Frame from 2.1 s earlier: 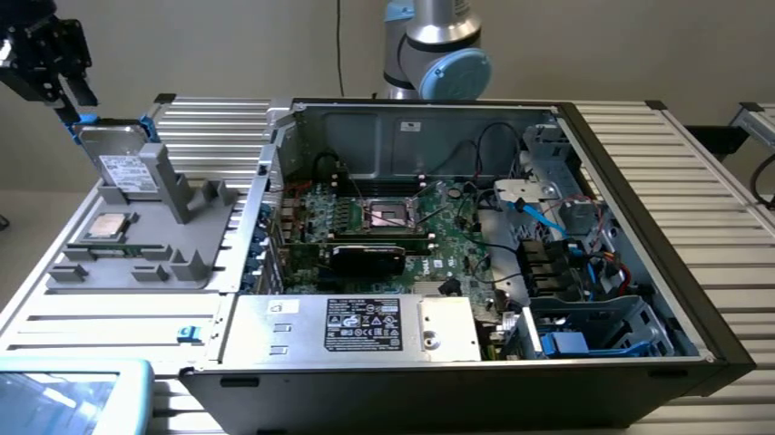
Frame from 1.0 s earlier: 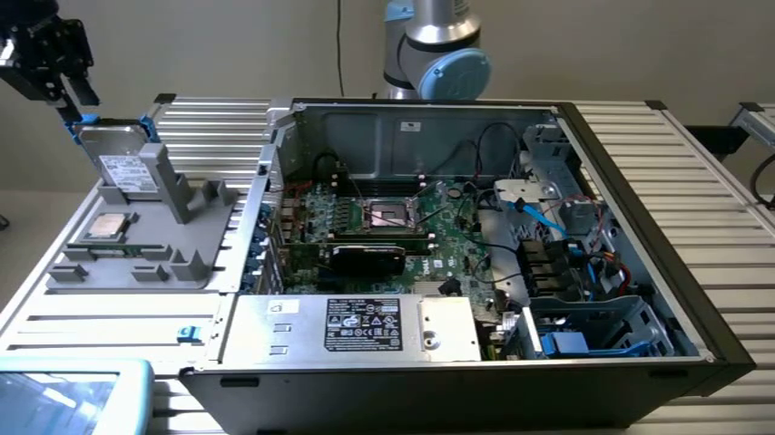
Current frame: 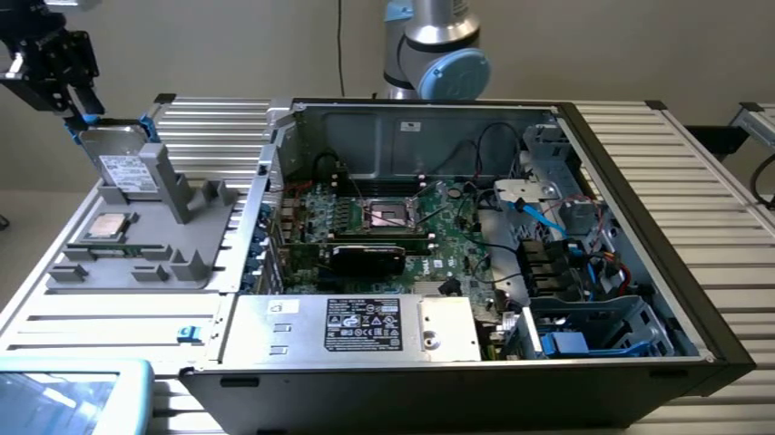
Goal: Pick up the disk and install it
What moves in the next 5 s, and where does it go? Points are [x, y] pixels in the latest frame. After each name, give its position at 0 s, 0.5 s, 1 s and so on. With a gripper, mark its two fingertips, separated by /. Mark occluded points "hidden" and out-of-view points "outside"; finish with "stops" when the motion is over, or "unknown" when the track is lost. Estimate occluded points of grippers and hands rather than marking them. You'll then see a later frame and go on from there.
gripper: [84, 135]/[98, 120] [83, 136]/[97, 120] [84, 138]/[97, 122] [86, 141]/[99, 126] [88, 146]/[102, 130] [91, 151]/[104, 135] [92, 152]/[105, 136] [92, 154]/[105, 138] stops

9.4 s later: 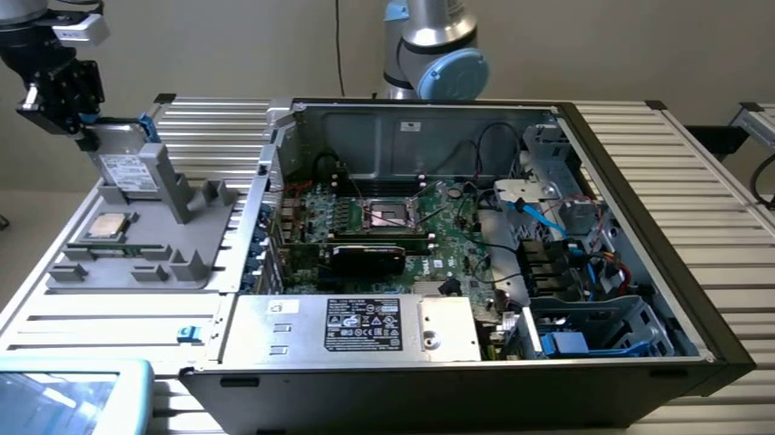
hard disk in blue caddy: [125, 158] [123, 156] [122, 153] [121, 151] [120, 149] [119, 146] [117, 141] [113, 135] [110, 127] [106, 120] [103, 113]
gripper: [94, 154]/[103, 143] [92, 152]/[102, 141] [90, 149]/[100, 137] [89, 146]/[98, 135] [87, 143]/[97, 132] [85, 139]/[95, 128] [82, 134]/[92, 123] [78, 128]/[88, 117] [72, 119]/[83, 108] [65, 107]/[76, 96] [60, 100]/[72, 90]

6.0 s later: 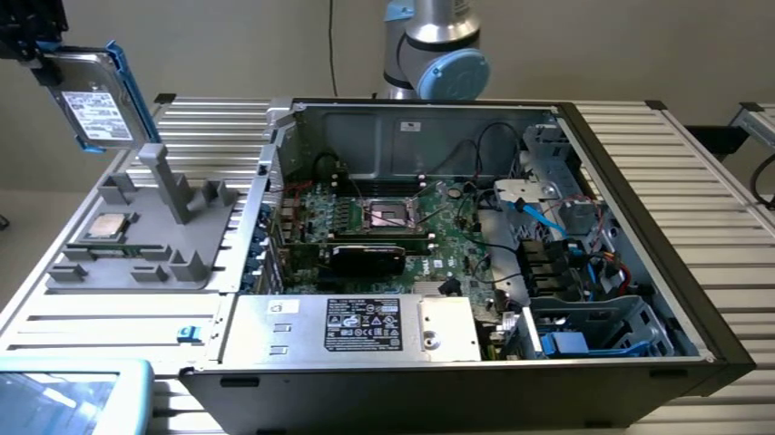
hard disk in blue caddy: [97, 98] [105, 90] [113, 82] [123, 76] [133, 71] [144, 66] [153, 60] [162, 54] [171, 48] [181, 43] [190, 39]
gripper: [53, 88]/[65, 77] [57, 77]/[69, 67] [72, 70]/[84, 60] [88, 65]/[99, 55] [101, 57]/[111, 47] [101, 56]/[112, 46] [113, 56]/[123, 46] [129, 51]/[139, 41] [133, 32]/[143, 23] [140, 23]/[150, 14] [151, 22]/[160, 13]

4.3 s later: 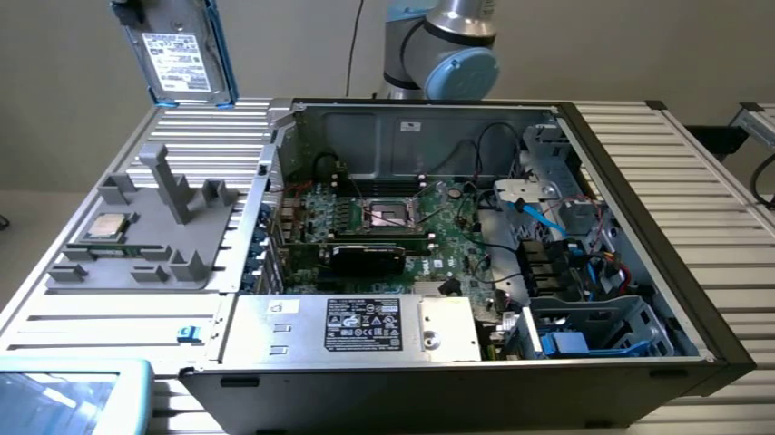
hard disk in blue caddy: [177, 45] [187, 40] [194, 39] [201, 40] [208, 42] [216, 44] [225, 45] [234, 47] [237, 51] [241, 55] [245, 60]
gripper: [137, 25]/[147, 16] [146, 22]/[156, 12] [155, 23]/[165, 14] [156, 24]/[165, 14] [165, 24]/[174, 15] [176, 26]/[185, 16] [186, 28]/[194, 18] [192, 30]/[200, 20] [196, 33]/[204, 22] [199, 37]/[207, 26] [205, 42]/[213, 31]

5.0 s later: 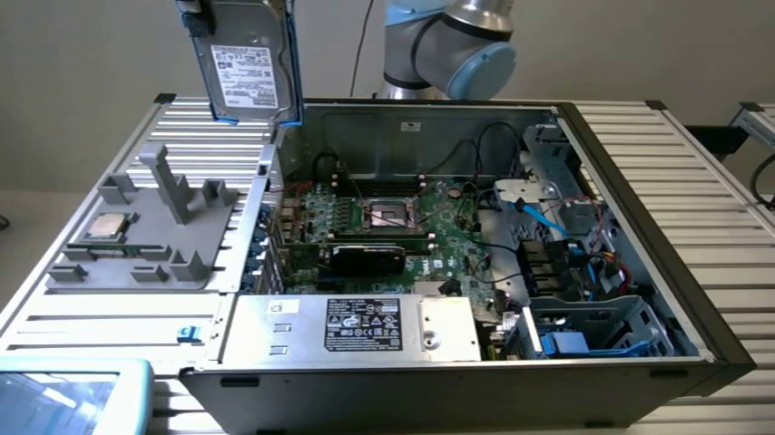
hard disk in blue caddy: [245, 60] [259, 64] [275, 62] [291, 62] [305, 60] [317, 59] [331, 60] [347, 60] [358, 62] [369, 64] [379, 66]
gripper: [205, 42]/[213, 31] [218, 43]/[226, 32] [236, 42]/[243, 31] [253, 42]/[259, 30] [268, 41]/[273, 29] [282, 40]/[287, 27] [298, 39]/[302, 26] [315, 40]/[318, 27] [333, 43]/[335, 29] [346, 45]/[347, 31] [346, 45]/[348, 31]

